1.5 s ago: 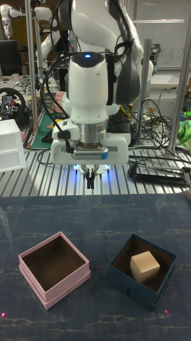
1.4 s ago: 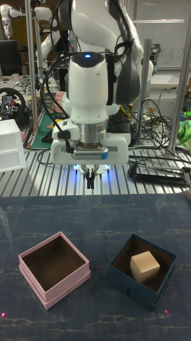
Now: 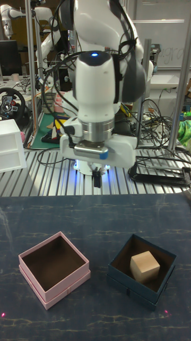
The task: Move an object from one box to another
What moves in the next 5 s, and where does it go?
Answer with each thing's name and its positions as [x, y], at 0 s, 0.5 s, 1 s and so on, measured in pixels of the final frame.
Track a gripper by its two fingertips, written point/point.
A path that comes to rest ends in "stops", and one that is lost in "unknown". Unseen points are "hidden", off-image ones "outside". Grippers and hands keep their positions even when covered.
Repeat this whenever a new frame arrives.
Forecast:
robot gripper: [96, 187]/[99, 187] [104, 189]/[108, 189] [113, 191]/[116, 192] [118, 192]/[122, 193] [119, 193]/[123, 194] [120, 194]/[123, 195] [124, 202]/[127, 203] [131, 214]/[134, 216] [135, 223]/[138, 225] [138, 231]/[141, 233] [142, 239]/[145, 240]

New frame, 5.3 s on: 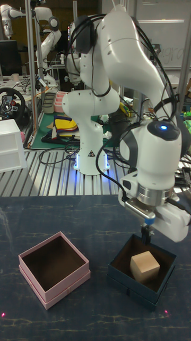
robot gripper: [144, 243]/[147, 245] [145, 248]/[147, 250] [145, 252]/[147, 254] [142, 251]/[150, 258] [136, 246]/[155, 263] [134, 245]/[157, 266] [135, 247]/[156, 269] [135, 250]/[156, 272] [136, 251]/[155, 273] [136, 253]/[155, 275] [137, 255]/[155, 275]

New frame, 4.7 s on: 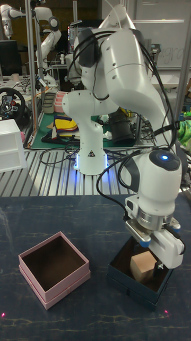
wooden cube: [145, 267] [144, 267] [144, 267] [148, 262] [151, 257] [153, 251] [153, 242] [146, 234] [136, 231] [123, 231] [112, 233]
robot gripper: [136, 254]/[155, 276] [137, 255]/[154, 274] [138, 257]/[152, 273] [142, 251]/[156, 268] [145, 246]/[160, 262] [145, 240]/[163, 256] [144, 232]/[165, 245] [135, 226]/[159, 235] [125, 224]/[150, 231] [112, 224]/[136, 231] [101, 227]/[126, 232]

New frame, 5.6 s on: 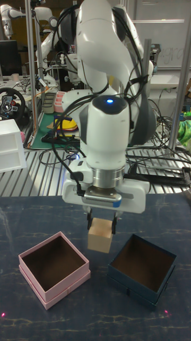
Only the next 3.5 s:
wooden cube: [100, 235] [98, 236] [97, 236] [90, 236] [79, 235] [71, 239] [62, 244] [53, 248]
robot gripper: [89, 230]/[113, 234] [87, 230]/[111, 234] [85, 231]/[109, 235] [78, 230]/[102, 235] [68, 229]/[91, 235] [59, 234]/[82, 239] [51, 238]/[74, 243] [42, 243]/[65, 247]

